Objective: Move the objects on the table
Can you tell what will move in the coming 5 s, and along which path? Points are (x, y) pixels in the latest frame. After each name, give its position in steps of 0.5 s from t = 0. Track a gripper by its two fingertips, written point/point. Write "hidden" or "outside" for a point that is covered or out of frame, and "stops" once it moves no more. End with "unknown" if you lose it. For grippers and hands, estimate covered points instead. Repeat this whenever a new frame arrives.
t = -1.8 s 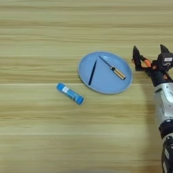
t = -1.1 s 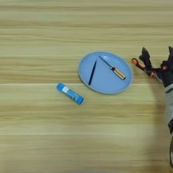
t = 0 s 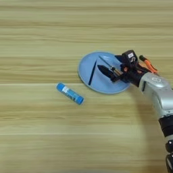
light blue plate: (105, 72) (105, 72) (106, 74) (106, 76) (106, 76) (106, 76) (106, 76) (106, 76) (106, 76) (106, 76) (104, 76)
yellow-handled screwdriver: (113, 68) (113, 68) (112, 69) (110, 70) (109, 71) (107, 72) (106, 61) (125, 55) (135, 63) (133, 71) (134, 71)
black pen: (93, 73) (93, 73) (94, 75) (94, 77) (94, 77) (94, 77) (94, 77) (94, 77) (94, 77) (94, 77) (93, 77)
black robot gripper: (97, 65)/(115, 56) (99, 71)/(116, 62) (100, 74)/(115, 66) (102, 75)/(113, 69) (104, 75)/(110, 71) (105, 74)/(107, 72) (105, 64)/(107, 61) (123, 57)/(125, 55) (133, 65)/(135, 63) (131, 72)/(133, 70) (127, 61)/(137, 56)

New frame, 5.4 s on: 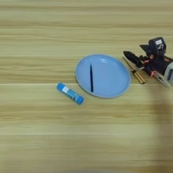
light blue plate: (103, 76) (103, 76) (103, 76) (103, 76) (103, 76) (103, 76) (103, 75) (103, 73) (103, 71) stops
black pen: (92, 77) (92, 77) (92, 77) (92, 77) (92, 78) (92, 78) (92, 77) (92, 76) (99, 70) (124, 57) (151, 53)
black robot gripper: (123, 51)/(139, 45) (103, 59)/(122, 49) (90, 71)/(107, 62) (86, 76)/(101, 67) (86, 77)/(97, 69) (86, 77)/(94, 71) (86, 76)/(92, 72) (88, 75)/(91, 72) (96, 69)/(98, 67) (121, 56)/(123, 54) (147, 52)/(149, 50)

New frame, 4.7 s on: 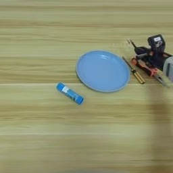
light blue plate: (103, 71) (103, 71) (103, 71) (103, 71) (103, 71) (103, 71) (103, 71) (103, 71) (103, 71) (102, 73) (104, 79)
black pen: (137, 50) (159, 55) (163, 68) (165, 76) (165, 76) (165, 76) (165, 76) hidden (165, 76) stops
black robot gripper: (135, 50)/(137, 48) (155, 53)/(157, 51) (158, 65)/(160, 63) (158, 72)/(164, 69) (153, 42)/(168, 39) (125, 43)/(143, 35) (110, 48)/(129, 36) (100, 62)/(116, 48) (97, 76)/(112, 63) (97, 85)/(110, 70) (101, 93)/(111, 76)

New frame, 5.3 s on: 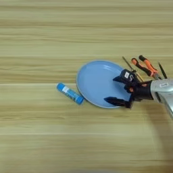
light blue plate: (105, 84) (108, 92) (112, 101) (114, 106) stops
orange and black pliers: (149, 70) (149, 70) (149, 70) (149, 70) (149, 70) (149, 70) (149, 70) (149, 70) (149, 70) (149, 68) (146, 58)
black robot gripper: (104, 99)/(113, 80) (108, 109)/(114, 87) (113, 119)/(115, 94) (114, 98)/(120, 76) (122, 57)/(139, 45) (137, 61)/(157, 54) (138, 69)/(157, 62) (140, 72)/(156, 66) (142, 72)/(153, 67) (143, 70)/(151, 66) (140, 60)/(148, 56)

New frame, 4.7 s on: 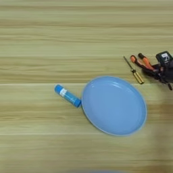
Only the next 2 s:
orange and black pliers: (148, 68) (144, 51) (131, 48) (119, 64) (116, 78)
black robot gripper: (142, 70)/(151, 66) (138, 54)/(147, 50) (126, 53)/(134, 46) (116, 69)/(122, 59) (114, 84)/(118, 73)

